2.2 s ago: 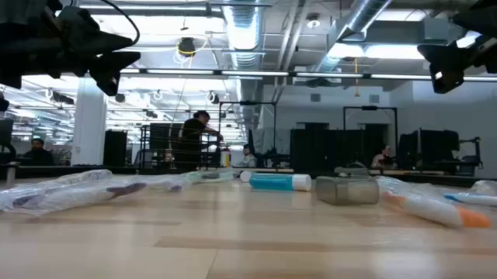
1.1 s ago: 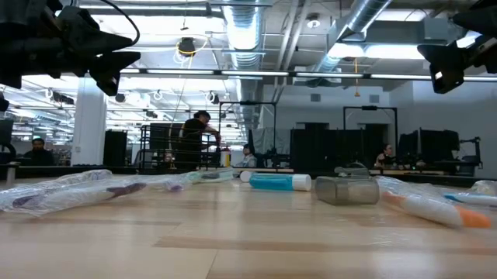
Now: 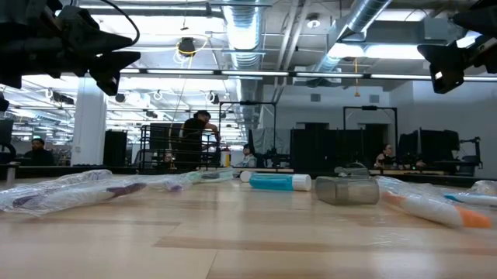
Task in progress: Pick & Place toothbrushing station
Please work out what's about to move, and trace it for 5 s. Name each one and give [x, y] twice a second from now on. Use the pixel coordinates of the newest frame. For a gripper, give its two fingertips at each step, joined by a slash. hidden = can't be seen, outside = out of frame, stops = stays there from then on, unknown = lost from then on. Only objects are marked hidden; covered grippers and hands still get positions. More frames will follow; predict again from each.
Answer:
robot's left gripper: [140, 56]/[132, 45] [141, 52]/[133, 40] [144, 55]/[138, 43] [149, 66]/[146, 54] [145, 13]/outside outside outside [278, 33]/[275, 24] [278, 111]/[274, 107] [300, 134]/[295, 132] [301, 153]/[296, 153]
robot's right gripper: [451, 27]/[419, 53] [451, 27]/[419, 53] [451, 27]/[419, 53] [447, 26]/[416, 50] outside/[406, 9] outside outside outside outside outside outside

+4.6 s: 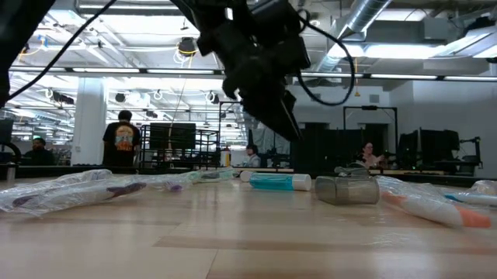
blue mouthwash bottle with white cap: [280, 182] [280, 182] [275, 182] [270, 182] [289, 162] [289, 33] [223, 2] [180, 43] [176, 75] [179, 102] [200, 112]
robot's left gripper: [301, 144]/[296, 142] [301, 155]/[297, 155] [304, 165]/[299, 167] [299, 198]/[294, 201] [314, 176]/[315, 175] outside outside [182, 35]/[184, 29] [176, 55]/[178, 51] [192, 88]/[194, 85] [212, 100]/[214, 97]

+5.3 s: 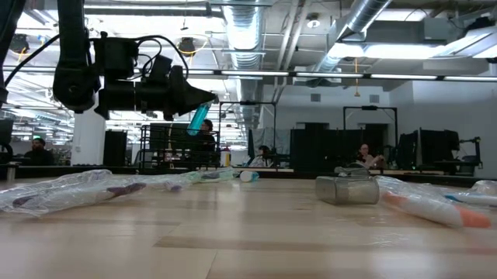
blue mouthwash bottle with white cap: [201, 115] [193, 119] [187, 85] [181, 50] [175, 9] [186, 1] hidden hidden hidden hidden hidden
robot's left gripper: [213, 99]/[215, 96] [206, 106]/[208, 103] [207, 105]/[209, 102] [200, 61]/[202, 58] outside outside outside outside outside outside outside

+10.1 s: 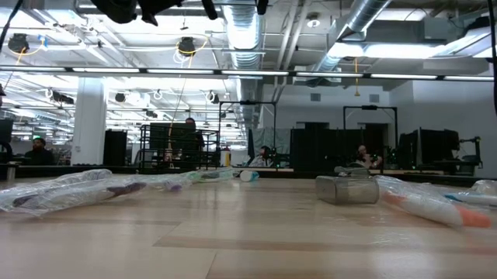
blue mouthwash bottle with white cap: hidden hidden [178, 21] [155, 63] [184, 85] [195, 106] [185, 123] [178, 155] [191, 168] stops
robot's left gripper: outside outside [197, 4]/outside [169, 55]/[170, 51] [200, 77]/[201, 74] [210, 97]/[212, 94] [209, 98]/[211, 94] [210, 97]/[211, 94] [208, 47]/[208, 42] outside [246, 58]/[246, 49]

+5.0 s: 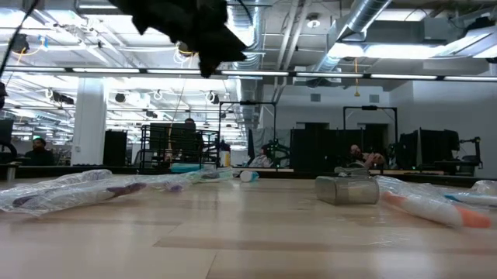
robot's left gripper: [246, 58]/[246, 49] [235, 61]/[237, 57] [180, 49]/[181, 47] [168, 57]/[170, 55] [167, 57]/[169, 55] [168, 57]/[169, 55] [168, 57]/[170, 55] [167, 61]/[168, 59] [164, 73]/[166, 71] stops
robot's right gripper: outside [333, 28]/[336, 32] [280, 99]/[289, 107] [232, 122]/[246, 132] [248, 143]/[264, 150] [246, 153]/[263, 159] [243, 151]/[259, 158] [236, 150]/[253, 157] [240, 165]/[257, 171] [242, 175]/[258, 181] [243, 179]/[249, 181]

